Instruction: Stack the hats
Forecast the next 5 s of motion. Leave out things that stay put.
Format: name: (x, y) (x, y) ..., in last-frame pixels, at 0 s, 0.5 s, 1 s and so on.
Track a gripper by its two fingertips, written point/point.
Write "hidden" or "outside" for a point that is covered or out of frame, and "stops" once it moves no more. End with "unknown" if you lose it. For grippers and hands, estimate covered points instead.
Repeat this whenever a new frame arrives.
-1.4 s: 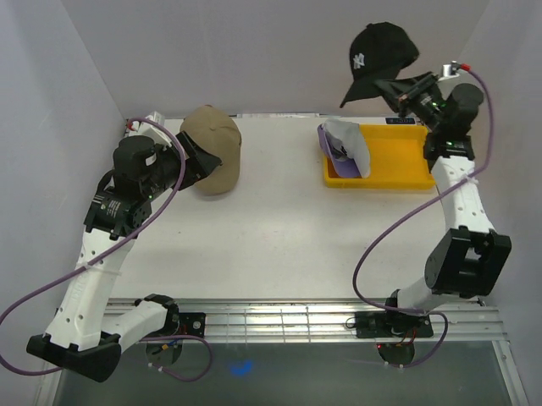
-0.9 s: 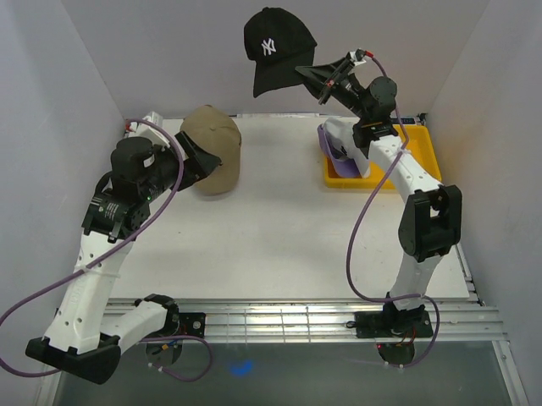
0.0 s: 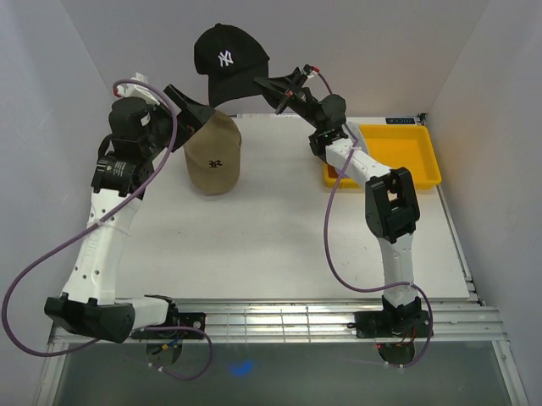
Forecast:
black NY cap: (230, 63) (223, 64) (215, 66) (209, 68) (209, 72) (207, 77) (205, 83) (207, 93) (209, 102) (211, 112) (211, 117)
robot's left gripper: (192, 127)/(211, 109) (187, 116)/(190, 96) (194, 111)/(192, 91) (196, 108)/(192, 87) (195, 101)/(191, 89) (191, 97)/(190, 93) (188, 102)/(187, 99) (191, 114)/(190, 111) (193, 123)/(193, 121) (194, 130)/(194, 128) (195, 137)/(195, 135)
robot's right gripper: (253, 80)/(253, 80) (254, 81)/(254, 81) (246, 84)/(246, 84) (236, 85)/(236, 85) (235, 90)/(235, 90) (237, 93)/(237, 93) (232, 97)/(232, 97) (233, 110)/(233, 110) (235, 123)/(235, 123) (237, 133)/(237, 133) (237, 139)/(237, 139)

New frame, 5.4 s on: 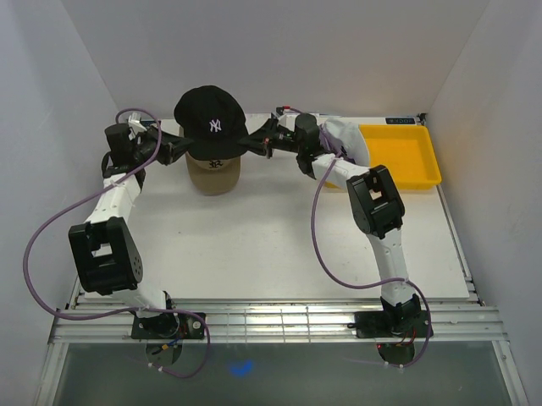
black NY cap: (211, 123) (212, 133) (213, 141) (213, 145) (213, 147) (213, 148) (213, 148) (213, 150) (214, 152) stops
robot's left gripper: (194, 143)/(194, 141) (194, 153)/(194, 151) (195, 163)/(195, 161) (195, 169)/(195, 167) (196, 174)/(196, 172) (195, 174)/(196, 173) (195, 175)/(196, 173) (195, 177)/(196, 174) (193, 182)/(196, 175) (191, 187)/(196, 177) (193, 189)/(198, 180)
robot's right gripper: (236, 145)/(236, 145) (236, 156)/(236, 156) (236, 164)/(236, 164) (236, 169)/(236, 169) (236, 172)/(236, 172) (236, 174)/(236, 174) (236, 175)/(236, 175) (236, 177)/(237, 179) (235, 180)/(237, 183) (234, 185)/(237, 190) (233, 192)/(238, 198)

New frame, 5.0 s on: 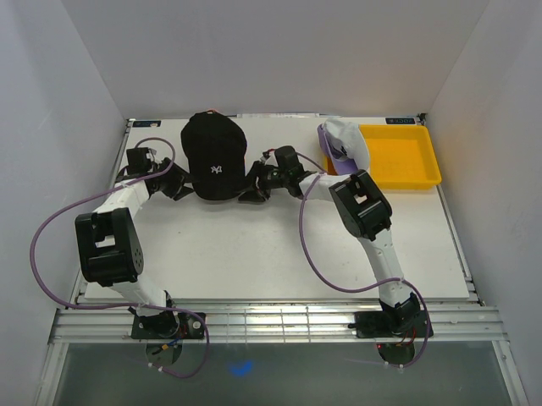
robot's left gripper: (193, 189)/(198, 179) (193, 190)/(198, 182) (193, 192)/(198, 185) (192, 195)/(197, 187) (189, 191)/(195, 182) (187, 180)/(194, 172) (194, 177)/(202, 170) (196, 178)/(204, 171) (200, 179)/(208, 172) (201, 180)/(209, 173) (205, 183)/(214, 176)
robot's right gripper: (233, 192)/(238, 198) (232, 188)/(237, 195) (236, 190)/(242, 197) (237, 188)/(244, 195) (242, 178)/(249, 184) (292, 138)/(300, 143) (344, 124)/(355, 127) (353, 136)/(368, 139) (351, 150)/(366, 152) (352, 154)/(367, 156) (355, 154)/(369, 156)

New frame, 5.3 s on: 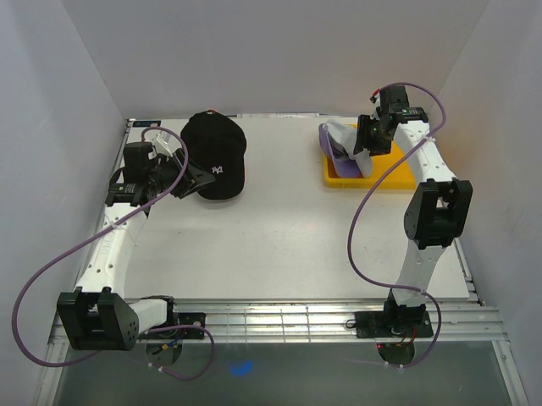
white NY cap: (351, 145) (351, 145) (351, 146) (351, 146) (351, 146) (358, 114) (335, 87) (280, 73) (253, 67) (236, 74) (231, 76)
robot's left gripper: (205, 184)/(214, 177) (205, 185)/(214, 178) (205, 185)/(214, 178) (206, 185)/(215, 178) (206, 186)/(215, 179) (207, 186)/(216, 179) (205, 174)/(216, 166) (213, 133)/(220, 119) (216, 111)/(214, 93) (217, 105)/(212, 85) (207, 92)/(205, 86)
robot's right gripper: (354, 153)/(368, 155) (354, 146)/(368, 148) (354, 154)/(367, 155) (354, 161)/(366, 162) (355, 163)/(363, 163) (356, 137)/(356, 137) (347, 104)/(347, 104) (270, 88)/(270, 88) (262, 82)/(262, 82) (248, 89)/(248, 89) (248, 91)/(246, 95)

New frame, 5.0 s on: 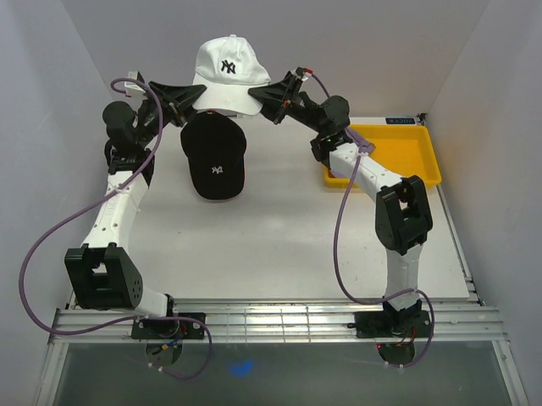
white NY cap: (230, 76) (224, 79) (221, 84) (218, 86) (214, 86) (213, 95) (213, 104) (215, 105) (217, 107) (217, 115) (216, 124)
robot's left gripper: (206, 92)/(205, 87) (203, 94)/(202, 90) (202, 93)/(201, 90) (196, 93)/(196, 90) (193, 96)/(193, 92) (194, 110)/(194, 107) (199, 130)/(199, 127) (198, 116)/(199, 113) (202, 122)/(202, 119) (203, 133)/(203, 130) (200, 147)/(200, 145)
robot's right gripper: (247, 91)/(245, 96) (235, 89)/(233, 103) (234, 97)/(233, 112) (234, 102)/(233, 111) (233, 98)/(232, 103) (231, 111)/(230, 114) (234, 128)/(234, 130) (234, 114)/(234, 116) (236, 120)/(236, 122) (236, 132)/(236, 134) (234, 145)/(234, 147)

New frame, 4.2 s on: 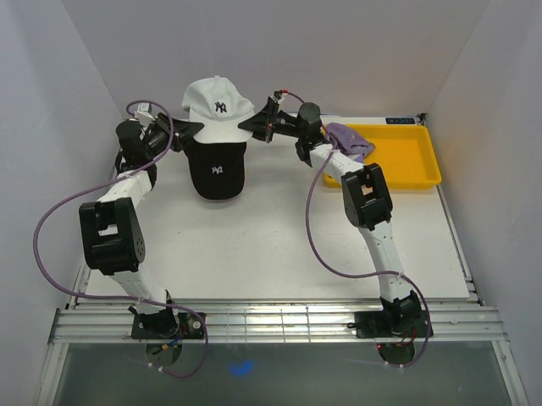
white NY cap: (218, 110) (217, 119) (215, 128) (214, 138) (217, 141) (215, 146) (215, 151) (216, 156) (217, 159) stops
robot's left gripper: (204, 128)/(204, 125) (201, 138)/(201, 136) (200, 153)/(200, 150) (198, 164)/(199, 161) (199, 167)/(200, 164) (196, 174)/(197, 171) (196, 181)/(197, 178) (198, 187)/(199, 184) (199, 191)/(200, 188) stops
robot's right gripper: (237, 127)/(237, 129) (235, 136)/(235, 138) (234, 151)/(234, 153) (233, 160)/(234, 164) (235, 166)/(237, 171) (235, 171)/(235, 173) (235, 176)/(236, 177) (238, 182)/(238, 184) (239, 187)/(240, 188) stops

